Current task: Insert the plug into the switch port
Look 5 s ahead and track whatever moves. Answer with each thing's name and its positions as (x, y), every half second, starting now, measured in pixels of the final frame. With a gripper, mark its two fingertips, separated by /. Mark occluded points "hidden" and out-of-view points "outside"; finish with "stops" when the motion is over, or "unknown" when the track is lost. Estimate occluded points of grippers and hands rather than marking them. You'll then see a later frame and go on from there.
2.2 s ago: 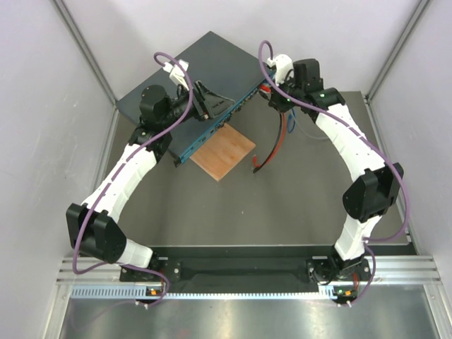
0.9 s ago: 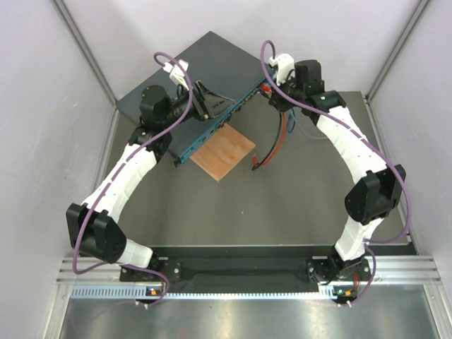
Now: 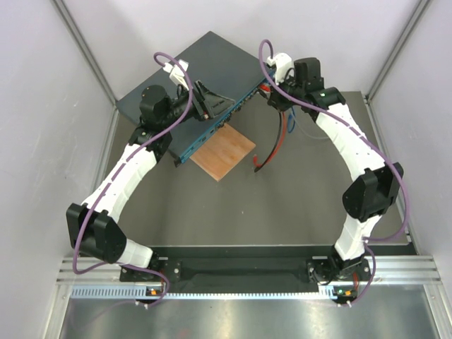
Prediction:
black network cable: (272, 131) (273, 130) (275, 130) (275, 131) (274, 131) (274, 130) (273, 130) (270, 132) (285, 139) (288, 155) (284, 162)
robot's left gripper: (225, 103)/(234, 101) (226, 103)/(234, 101) (226, 104)/(234, 102) (226, 104)/(234, 102) (226, 104)/(234, 102) (226, 104)/(234, 102) (226, 106)/(234, 103) (226, 107)/(235, 104) (225, 102)/(234, 102) (246, 113)/(253, 111) (255, 117)/(258, 115)
robot's right gripper: (268, 103)/(269, 102) (270, 102)/(270, 101) (270, 102)/(270, 102) (270, 103)/(271, 102) (271, 103)/(272, 102) (271, 102)/(271, 101) (269, 100)/(270, 100) (266, 106)/(266, 105) (278, 109)/(279, 109) (275, 122)/(276, 121) (266, 130)/(266, 129)

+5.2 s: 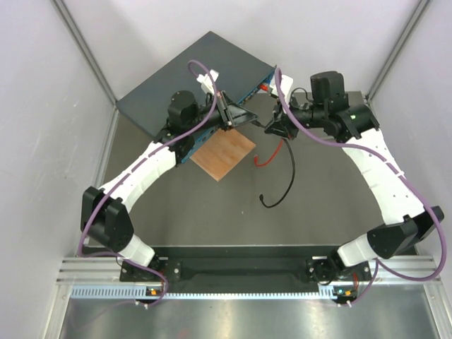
black network cable: (283, 163) (278, 161) (276, 163) (279, 162) (281, 162) (282, 161) (284, 158) (287, 145) (280, 135) (277, 133) (276, 132)
robot's left gripper: (257, 116)/(257, 116) (257, 117)/(257, 116) (257, 115)/(257, 115) (257, 116)/(257, 115) (257, 116)/(257, 115) (257, 116)/(257, 115) (254, 117)/(257, 112) (230, 95)/(239, 91) (217, 98)/(232, 99) stops
robot's right gripper: (265, 130)/(265, 129) (266, 136)/(269, 128) (263, 135)/(267, 128) (262, 127)/(264, 121) (261, 128)/(264, 121) (261, 127)/(262, 124) (262, 124)/(263, 123) (272, 110)/(272, 109) (273, 103)/(274, 103) (271, 102)/(272, 101) (268, 101)/(269, 101)

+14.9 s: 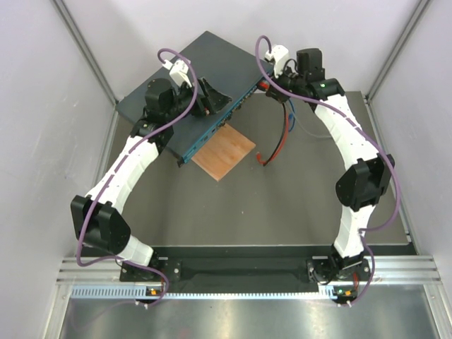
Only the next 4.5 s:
robot's left gripper: (217, 101)/(231, 99) (216, 100)/(230, 98) (216, 101)/(230, 98) (216, 101)/(230, 98) (216, 101)/(230, 98) (217, 100)/(230, 97) (218, 99)/(231, 96) (218, 99)/(231, 96) (217, 100)/(231, 97) (193, 96)/(210, 94)
robot's right gripper: (265, 93)/(265, 93) (265, 93)/(265, 93) (263, 95)/(265, 93) (263, 97)/(266, 94) (271, 101)/(274, 98) (272, 98)/(272, 98) (271, 98)/(271, 98) (271, 97)/(271, 96) (265, 99)/(269, 95) (276, 98)/(294, 81)

